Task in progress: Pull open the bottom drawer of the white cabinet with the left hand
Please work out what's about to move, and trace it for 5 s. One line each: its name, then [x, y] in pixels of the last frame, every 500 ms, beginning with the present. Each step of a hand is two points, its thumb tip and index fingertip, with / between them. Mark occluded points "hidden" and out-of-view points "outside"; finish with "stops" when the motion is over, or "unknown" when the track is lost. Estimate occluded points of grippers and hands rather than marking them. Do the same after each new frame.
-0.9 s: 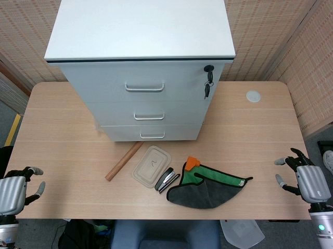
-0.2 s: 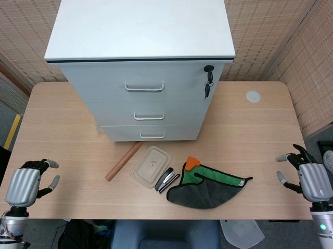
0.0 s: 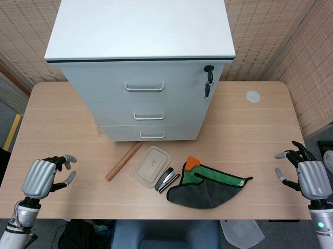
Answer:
white cabinet drawer with handle: [151, 132] [151, 132] [151, 132] [151, 132] [151, 132] [151, 134] [151, 138] [151, 141] [151, 145] [151, 148] [151, 148]
left robot hand: [75, 172]/[76, 161] [111, 159]/[119, 151] [135, 152]/[145, 140] [143, 146]/[150, 133] [143, 146]/[149, 134] [143, 148]/[149, 137] [140, 156]/[146, 146] [139, 165]/[146, 154] [139, 171]/[146, 161] [138, 178]/[146, 168] [134, 175]/[139, 169]

